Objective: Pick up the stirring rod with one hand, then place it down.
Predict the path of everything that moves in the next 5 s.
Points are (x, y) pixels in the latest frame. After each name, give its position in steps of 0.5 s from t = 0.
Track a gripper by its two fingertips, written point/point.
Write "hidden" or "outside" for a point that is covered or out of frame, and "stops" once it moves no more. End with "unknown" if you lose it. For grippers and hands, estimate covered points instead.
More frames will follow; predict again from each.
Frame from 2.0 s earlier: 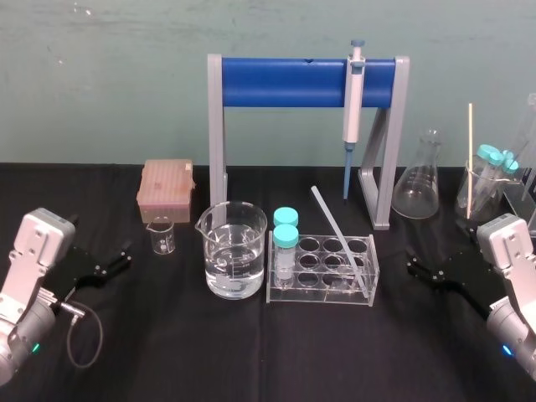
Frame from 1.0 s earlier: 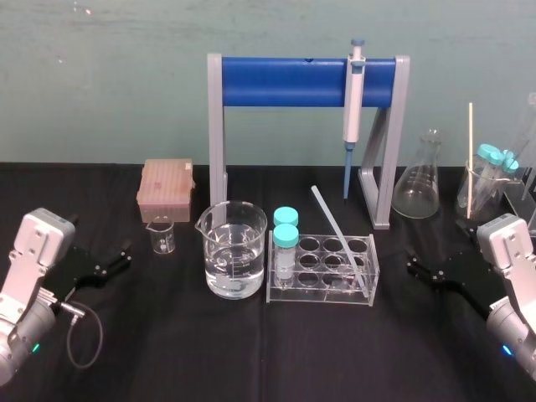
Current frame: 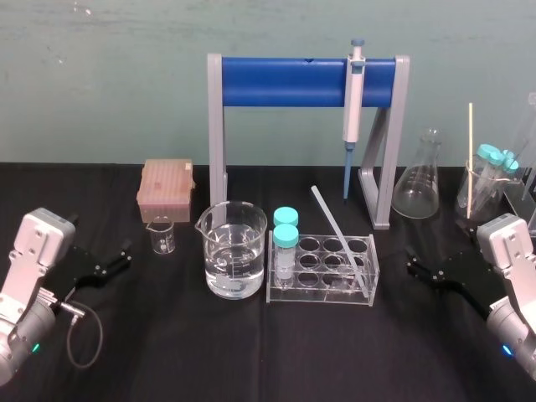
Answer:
robot's right gripper: (407, 251)/(453, 228) (407, 251)/(453, 228) (407, 251)/(453, 228) (397, 229)/(441, 207) (344, 229)/(379, 199) (321, 229)/(351, 196) (308, 230)/(335, 199) (299, 234)/(325, 202) (300, 234)/(325, 203) (305, 227)/(320, 208) (314, 220)/(317, 216)

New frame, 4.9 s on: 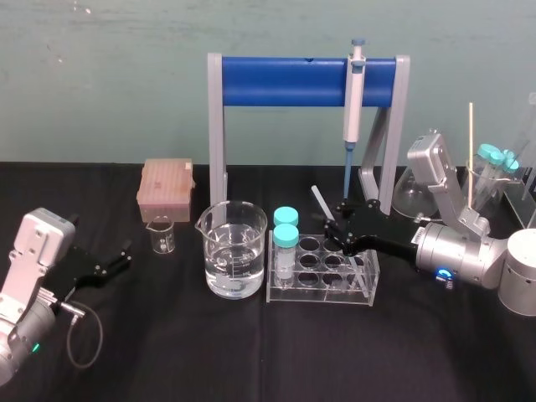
white stirring rod: (342, 241) (342, 241) (355, 189) (368, 137) (376, 169) stops
robot's right gripper: (312, 221)/(318, 214) (315, 217)/(318, 214) (333, 117)/(336, 114) (356, 111)/(360, 108) (364, 140)/(368, 137) stops

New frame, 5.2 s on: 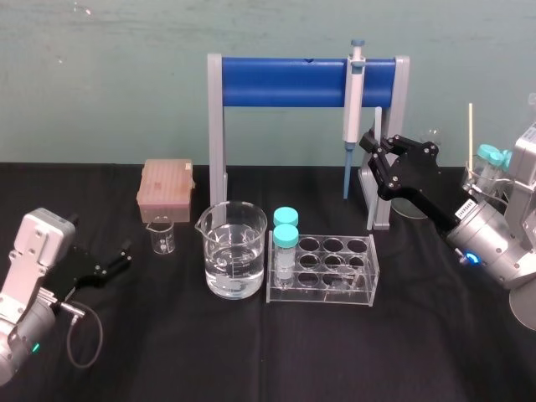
white stirring rod: (374, 168) (374, 168) (374, 168) (374, 169) (373, 170) (372, 176) (370, 197) (363, 206) (358, 217) (358, 226) (359, 228)
robot's right gripper: (363, 139)/(366, 136) (363, 139)/(366, 136) (363, 139)/(366, 136) (363, 139)/(366, 136) (363, 139)/(366, 136) (360, 147)/(364, 145) (357, 168)/(360, 165) (348, 177)/(351, 174) (342, 189)/(345, 187) (343, 199)/(346, 197) (344, 199)/(347, 197)

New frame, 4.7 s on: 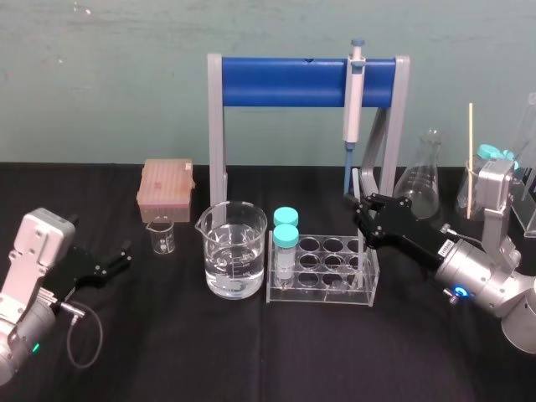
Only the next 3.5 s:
white stirring rod: (359, 229) (358, 228) (350, 234) (344, 241) stops
robot's right gripper: (344, 200)/(347, 197) (343, 200)/(347, 196) (334, 204)/(350, 189) (329, 210)/(357, 184) (338, 192)/(369, 167) (415, 154)/(457, 143) (417, 231)/(457, 226) (419, 224)/(458, 220)

